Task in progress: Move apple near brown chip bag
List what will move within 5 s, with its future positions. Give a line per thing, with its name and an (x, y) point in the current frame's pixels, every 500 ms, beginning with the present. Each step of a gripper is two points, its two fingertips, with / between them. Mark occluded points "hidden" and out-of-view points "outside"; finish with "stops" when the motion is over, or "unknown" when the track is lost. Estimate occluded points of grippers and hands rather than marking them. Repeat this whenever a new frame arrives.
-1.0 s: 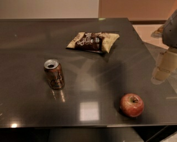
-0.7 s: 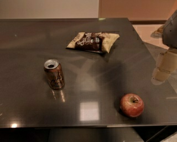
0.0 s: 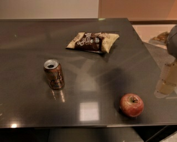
red apple: (132, 105) (132, 105) (132, 105) (132, 105) (132, 105) (133, 101) (134, 97) (133, 88) (131, 68) (128, 62) (123, 58)
robot gripper: (150, 41)/(159, 96) (139, 56)/(152, 115) (129, 70)/(145, 130) (127, 76)/(142, 134) (126, 80)/(141, 136) (127, 82)/(138, 126) (128, 83)/(135, 115) (128, 77)/(132, 101) (127, 59)/(128, 79) (124, 54)/(124, 72) (121, 50)/(119, 66)

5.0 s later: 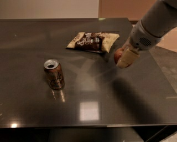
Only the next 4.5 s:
red apple: (123, 58) (118, 55) (113, 55) (110, 57) (109, 57) (110, 57) (111, 56) (113, 56) (115, 57) (115, 57)
robot gripper: (121, 50)/(119, 66) (116, 48)/(113, 63) (111, 48)/(108, 62) (108, 50)/(105, 64) (108, 50)/(104, 64) (108, 50)/(105, 64) (110, 49)/(106, 64) (111, 48)/(106, 66) (112, 46)/(106, 68) (113, 44)/(107, 66)

